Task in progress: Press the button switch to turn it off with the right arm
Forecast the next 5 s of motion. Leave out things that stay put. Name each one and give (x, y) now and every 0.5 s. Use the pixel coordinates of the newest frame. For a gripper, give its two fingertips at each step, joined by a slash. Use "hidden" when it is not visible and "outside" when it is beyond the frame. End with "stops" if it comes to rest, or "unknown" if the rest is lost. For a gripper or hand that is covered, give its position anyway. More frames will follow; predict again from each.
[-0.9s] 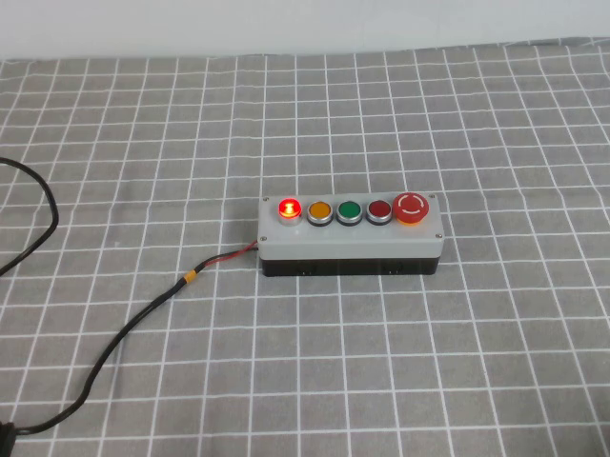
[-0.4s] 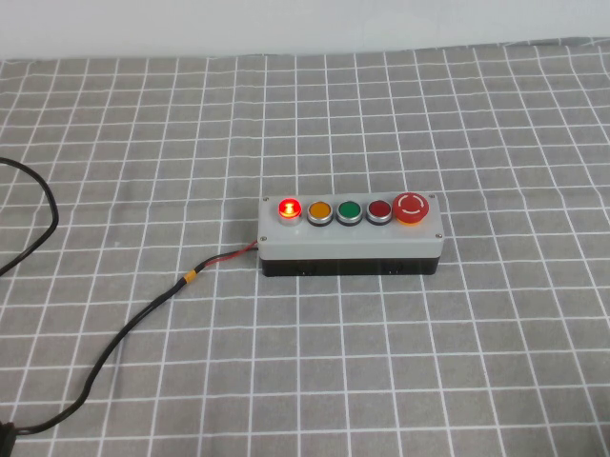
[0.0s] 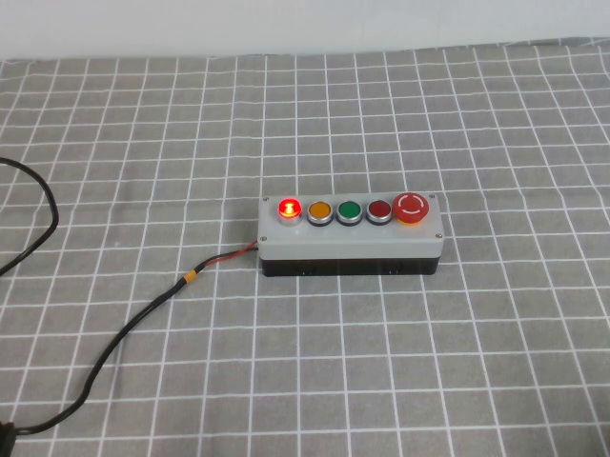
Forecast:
black robot gripper: outside outside outside outside outside outside outside (540, 80)/(540, 97) (397, 176)/(406, 191) (302, 98)/(308, 115) (282, 136)/(289, 151)

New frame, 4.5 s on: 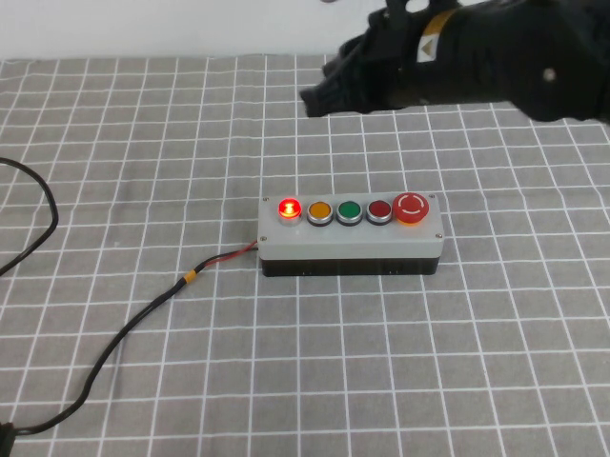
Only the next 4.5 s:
black robot gripper: (303, 95)/(309, 112) (284, 133)/(290, 149) (264, 171)/(272, 185) (245, 209)/(254, 222) (250, 202)/(258, 215) (329, 21)/(340, 41) (549, 169)/(554, 183) outside outside outside

